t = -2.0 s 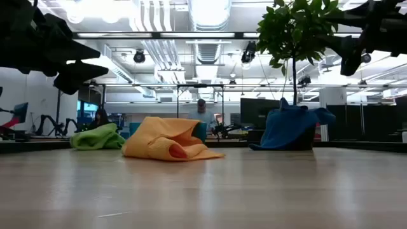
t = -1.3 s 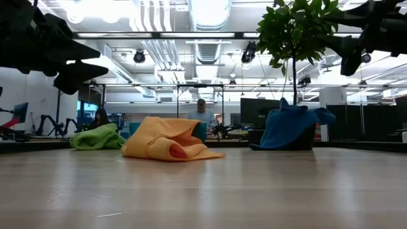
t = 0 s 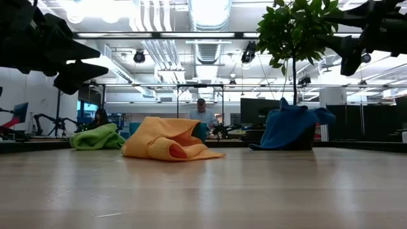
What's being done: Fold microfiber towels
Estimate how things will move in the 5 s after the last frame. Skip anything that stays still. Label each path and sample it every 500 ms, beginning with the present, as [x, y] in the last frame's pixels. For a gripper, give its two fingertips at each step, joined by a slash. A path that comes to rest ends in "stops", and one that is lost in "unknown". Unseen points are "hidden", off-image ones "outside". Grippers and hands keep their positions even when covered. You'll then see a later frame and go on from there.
robot's left gripper: [107, 79]/[100, 66] [107, 79]/[101, 66] [110, 80]/[108, 79] [113, 48]/[110, 29] [91, 2]/outside [86, 34]/[84, 15] [87, 28]/[83, 9] outside outside outside outside
robot's right gripper: [321, 23]/[316, 39] [322, 22]/[316, 39] [327, 9]/[319, 27] outside/[333, 3] outside outside outside outside outside outside outside

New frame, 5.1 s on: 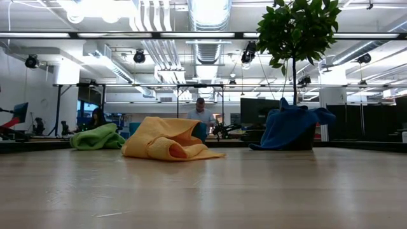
robot's left gripper: outside outside outside outside outside [132, 13]/outside [129, 13]/outside [129, 13]/outside [130, 14]/outside [134, 14]/outside [138, 13]/outside

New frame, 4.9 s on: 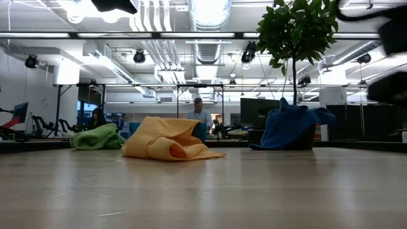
grey waffle-weave towel: hidden [343, 126] [303, 115] [294, 104] [286, 97] [284, 97] [273, 95] [281, 99] [281, 99] [281, 99] [271, 92]
robot's left gripper: [136, 13]/outside [158, 9]/outside [212, 31]/[216, 15] [239, 42]/[240, 26] [245, 48]/[243, 29] [246, 60]/[245, 42] [232, 88]/[233, 75] [225, 96]/[226, 81] [207, 117]/[206, 104] [213, 111]/[213, 103] [205, 111]/[205, 109]
robot's right gripper: outside [294, 58]/[294, 58] [270, 27]/[270, 27] [270, 8]/[270, 8] outside [261, 4]/[261, 4] outside outside outside stops

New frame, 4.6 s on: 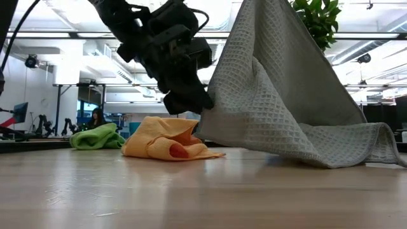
grey waffle-weave towel: [281, 99] [269, 91] [256, 83] [232, 75] [219, 73] [215, 70] [203, 97] [203, 92] [203, 52] [203, 69] [209, 109]
robot's left gripper: [210, 113]/[210, 107] [200, 106]/[200, 106] [176, 52]/[176, 52] [140, 12]/[140, 12] outside outside outside outside outside outside outside

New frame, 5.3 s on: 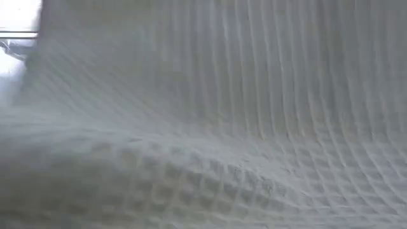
grey waffle-weave towel: [216, 114] [238, 126] [260, 138] [266, 151] [260, 161] [257, 168] [253, 176] [251, 178] stops
orange microfiber towel: hidden hidden [168, 140] [168, 140] [167, 139] [166, 139] [166, 139] [159, 138] [91, 137] [93, 106] [81, 114]
robot's left gripper: outside outside [156, 26]/[156, 26] [178, 69]/[178, 69] [184, 104]/[184, 104] [196, 103]/[196, 103] [182, 104]/[183, 103] [138, 148]/[136, 149] [23, 144]/[22, 144] [80, 51]/[80, 51] [6, 106]/[6, 106]
robot's right gripper: outside outside outside [347, 78]/[347, 78] [341, 102]/[341, 102] [345, 112]/[346, 112] [328, 100]/[335, 99] [293, 59]/[297, 61] [291, 58]/[295, 60] [305, 43]/[307, 47] [358, 13]/[358, 21]

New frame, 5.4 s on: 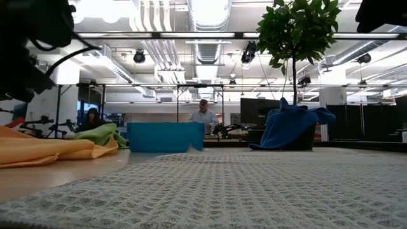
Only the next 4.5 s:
robot's left gripper: outside [4, 92]/outside [47, 54]/outside [93, 116]/outside [69, 170]/outside [65, 174]/outside outside outside outside outside
robot's right gripper: [358, 31]/[359, 38] [369, 27]/[368, 34] outside outside outside outside outside outside outside outside

